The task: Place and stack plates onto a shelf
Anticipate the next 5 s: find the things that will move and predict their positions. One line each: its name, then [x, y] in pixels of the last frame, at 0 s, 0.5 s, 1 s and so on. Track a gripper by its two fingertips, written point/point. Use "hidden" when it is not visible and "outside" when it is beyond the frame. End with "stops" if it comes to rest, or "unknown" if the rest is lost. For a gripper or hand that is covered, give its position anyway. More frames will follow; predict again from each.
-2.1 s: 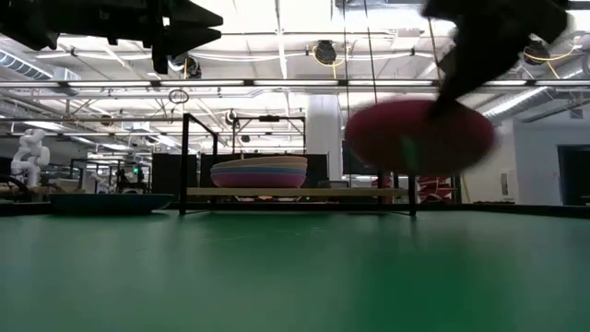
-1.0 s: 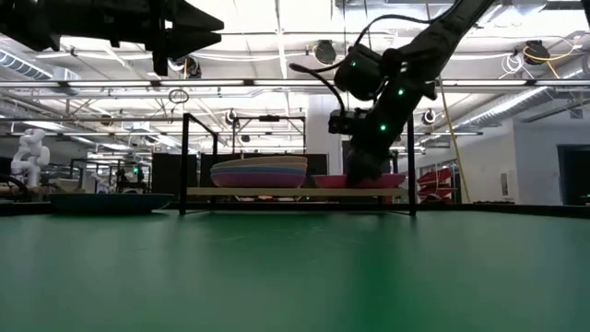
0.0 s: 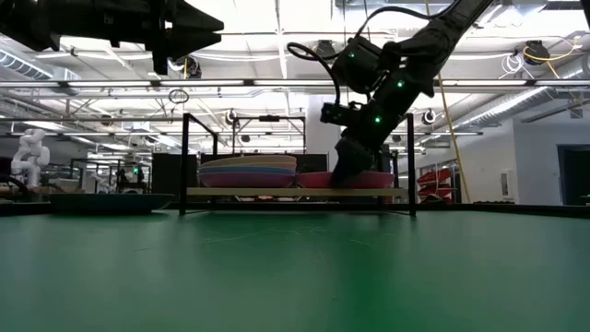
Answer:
dark teal plate: [111, 203] [111, 203] [111, 203] [111, 203] [111, 203] [111, 203] [111, 203] [111, 203] [107, 202] [119, 161] [144, 93]
robot's left gripper: [222, 37]/[224, 26] [222, 36]/[224, 26] [219, 60]/[223, 51] [189, 102]/[195, 98] [140, 141]/[149, 140] [132, 174]/[138, 177] [127, 183]/[132, 187] [129, 189]/[134, 194] [99, 212]/[104, 217] [128, 182]/[129, 183] [172, 88]/[172, 88]
robot's right gripper: [339, 180]/[340, 178] [333, 143]/[336, 140] [355, 28]/[355, 33] [391, 24]/[387, 31] [396, 15]/[392, 22] [397, 18]/[392, 26] [397, 21]/[393, 28] stops

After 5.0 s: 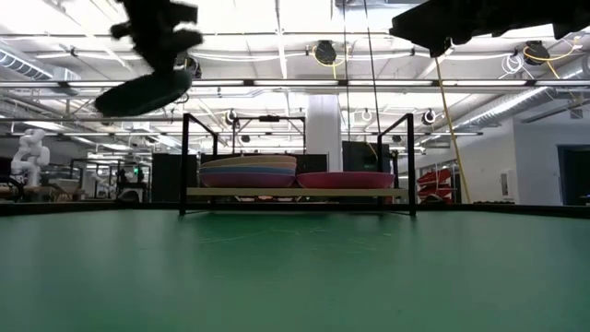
dark teal plate: [144, 93] [225, 106] [307, 118] [332, 131] [341, 149] [343, 158] [344, 166] [345, 174] stops
robot's left gripper: [172, 88]/[172, 88] [280, 42]/[281, 42] [314, 116]/[314, 116] [339, 124]/[339, 124] [345, 139]/[346, 141] [343, 137]/[347, 145] [335, 110]/[339, 118] outside outside [218, 3]/outside [218, 6]/outside
robot's right gripper: [397, 23]/[393, 31] [396, 3]/[392, 12] outside outside outside outside outside outside/[421, 6] outside/[416, 11] [537, 98]/[517, 114] outside

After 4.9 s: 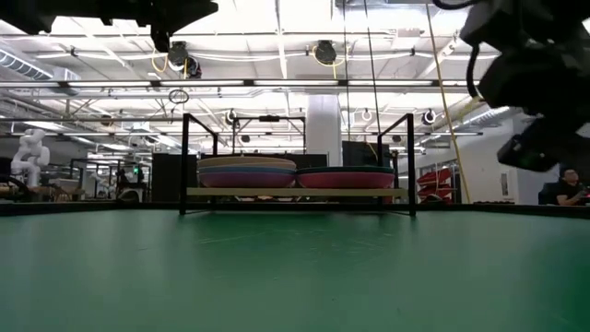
dark gray plate: hidden hidden [584, 209] [577, 204] [449, 139] [336, 86] [333, 127] [339, 155] [342, 164] [345, 171] [345, 171]
robot's left gripper: [218, 6]/outside [218, 6]/outside [218, 8]/outside [218, 8]/outside [218, 8]/outside [218, 7]/outside [218, 8]/outside [218, 9]/outside [220, 37]/[221, 28] [202, 68]/[202, 60] [90, 119]/[73, 108]
robot's right gripper: outside outside outside outside [481, 149]/[481, 149] [353, 71]/[353, 71] [350, 123]/[350, 123] [357, 130]/[357, 130] [356, 93]/[358, 92] outside/[375, 6] [411, 7]/[403, 15]

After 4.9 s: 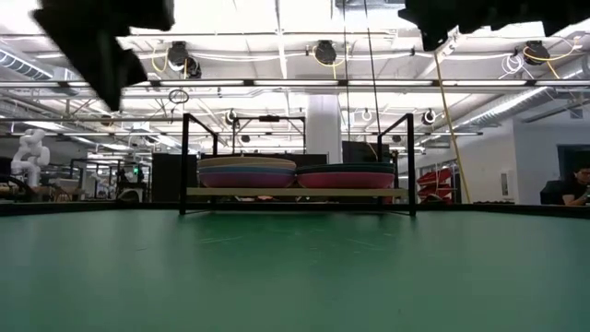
dark gray plate: hidden hidden hidden hidden hidden [325, 45] [340, 80] [344, 114] [345, 143] [346, 167] [346, 167]
robot's left gripper: [118, 110]/[108, 98] outside outside outside [2, 185]/outside [271, 63]/[271, 62] [310, 86]/[311, 86] [312, 128]/[313, 128] [310, 131]/[313, 128] [308, 115]/[312, 111] outside
robot's right gripper: [410, 5]/[402, 14] [408, 7]/[401, 14] [408, 8]/[401, 15] [408, 10]/[401, 17] [408, 9]/[401, 17] [408, 5]/[401, 12] [409, 3]/[402, 10] outside/[407, 4] outside/[407, 4] outside/[408, 6] outside

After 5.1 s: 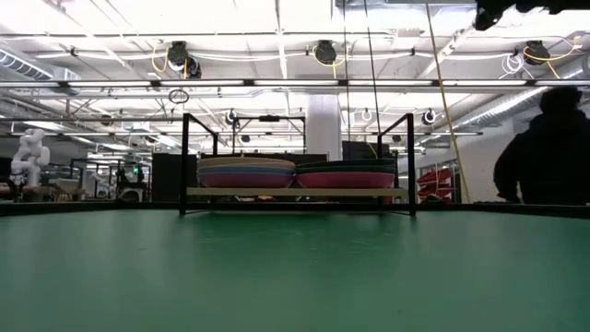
robot's left gripper: outside outside [169, 34]/[169, 34] [165, 66]/[165, 66] stops
robot's right gripper: outside outside [472, 32]/[464, 39] [466, 51]/[465, 52] stops

